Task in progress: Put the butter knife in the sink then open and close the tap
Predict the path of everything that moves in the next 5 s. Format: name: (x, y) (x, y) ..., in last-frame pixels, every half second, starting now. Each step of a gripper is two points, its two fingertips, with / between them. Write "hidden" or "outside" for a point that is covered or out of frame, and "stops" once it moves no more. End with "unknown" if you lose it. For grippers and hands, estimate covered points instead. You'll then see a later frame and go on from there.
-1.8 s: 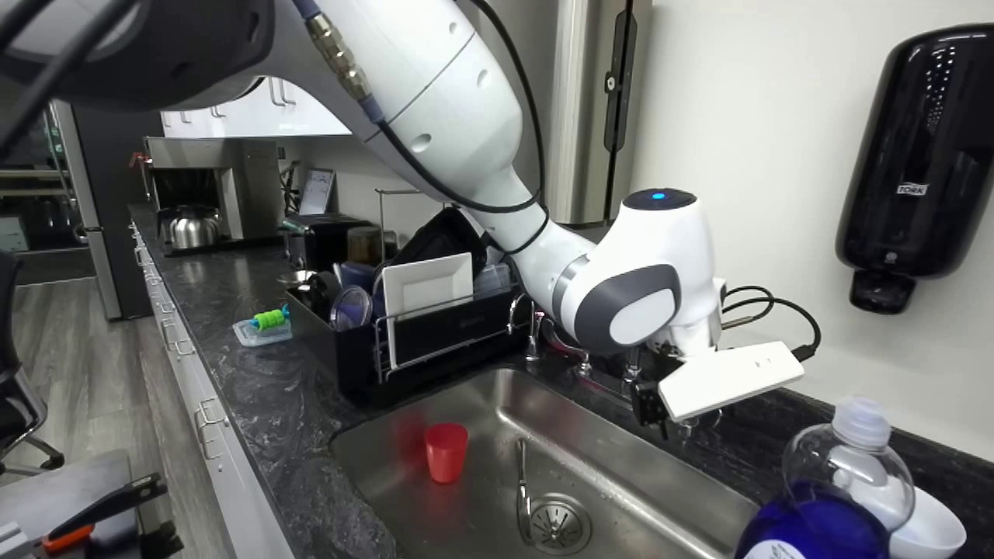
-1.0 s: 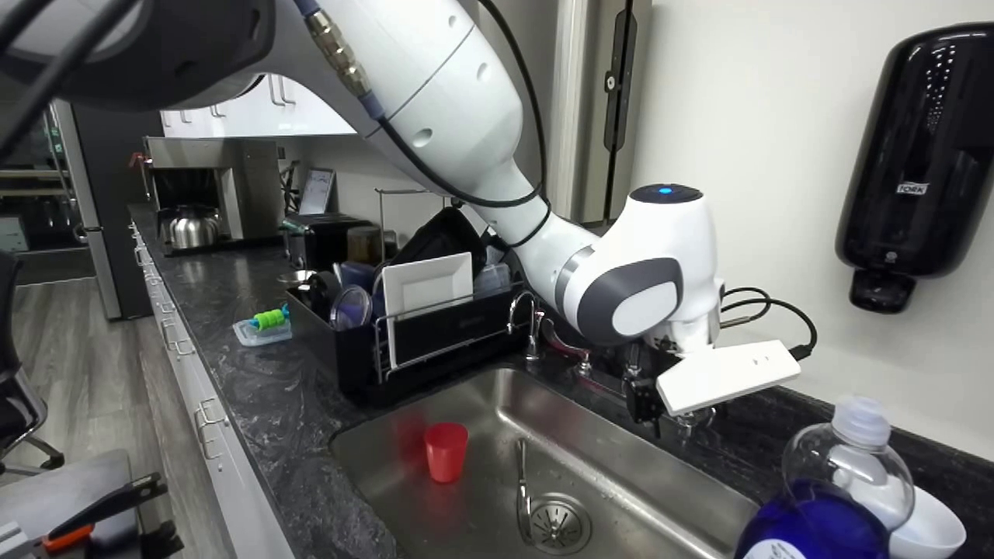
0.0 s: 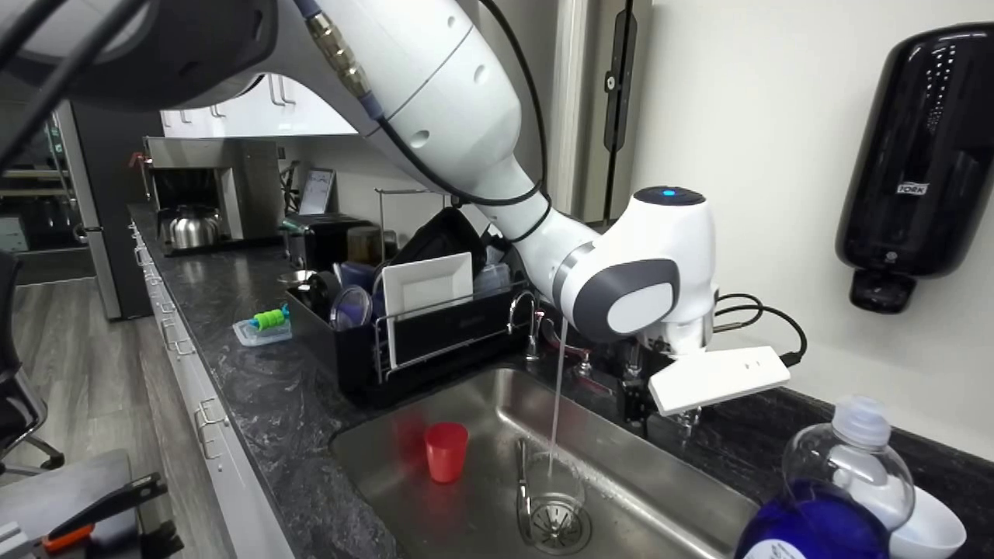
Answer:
gripper: (702, 417)/(644, 433) (701, 417)/(643, 432) (699, 416)/(642, 432) (693, 415)/(636, 430) (690, 415)/(634, 430) (691, 414)/(634, 428) (707, 400)/(650, 416) (732, 378)/(671, 396) (756, 355)/(688, 373) (724, 346)/(653, 356) (679, 363)/(608, 364)

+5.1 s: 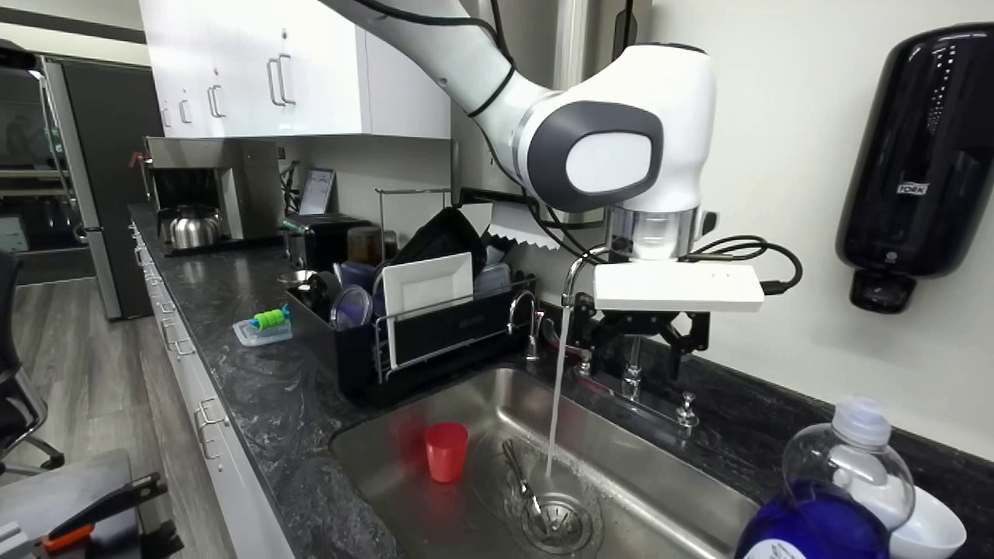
gripper: (668, 373)/(597, 371) (644, 379)/(575, 375) (631, 392)/(564, 385) (626, 406)/(564, 401) (636, 404)/(576, 405) (650, 406)/(591, 410) (659, 402)/(601, 410) (669, 401)/(612, 411) (674, 399)/(618, 413) (678, 404)/(622, 420) (691, 411)/(635, 429)

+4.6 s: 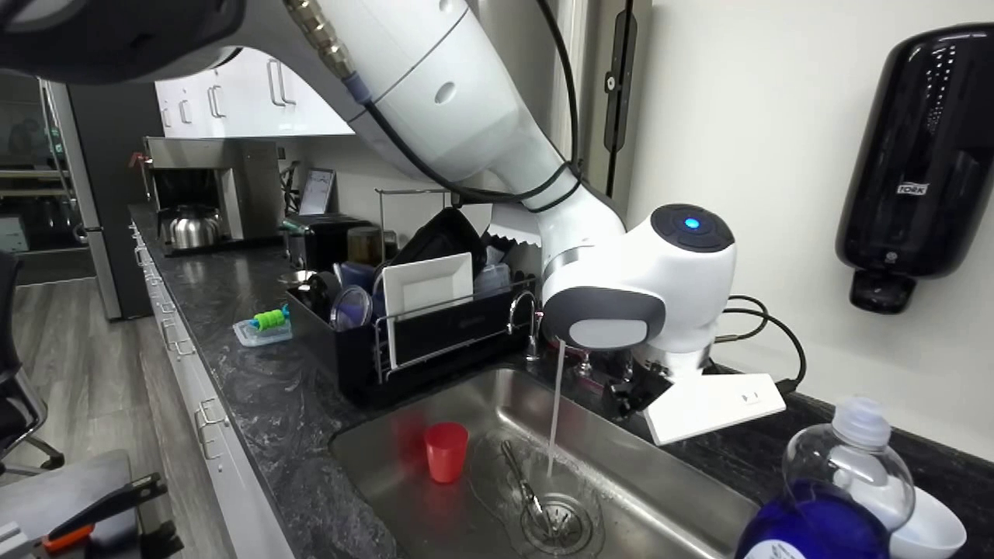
chrome tap handle: (676, 415) (683, 416) (691, 417) (698, 417) stops
gripper: (680, 406)/(624, 422) (692, 412)/(636, 429) (697, 412)/(641, 431) (699, 412)/(643, 433) (701, 413)/(646, 435) (701, 413)/(647, 435) (710, 413)/(650, 431) (696, 413)/(630, 429) (656, 415)/(585, 427) (639, 406)/(563, 414) (596, 394)/(523, 398)

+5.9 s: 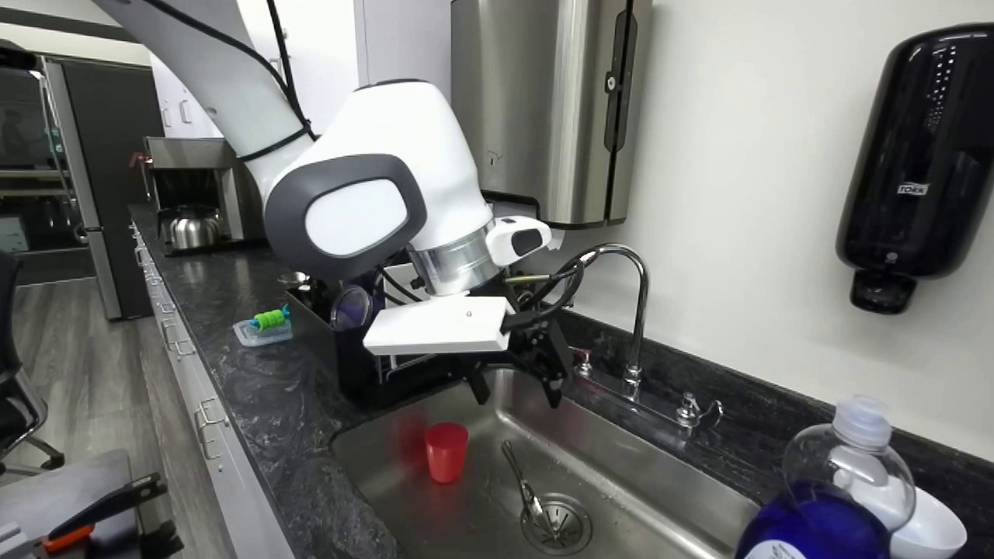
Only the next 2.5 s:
gripper: (554, 401)/(488, 400) (563, 420)/(495, 415) (570, 427)/(499, 414) (541, 422)/(469, 401) (519, 416)/(459, 391) (474, 404)/(419, 380)

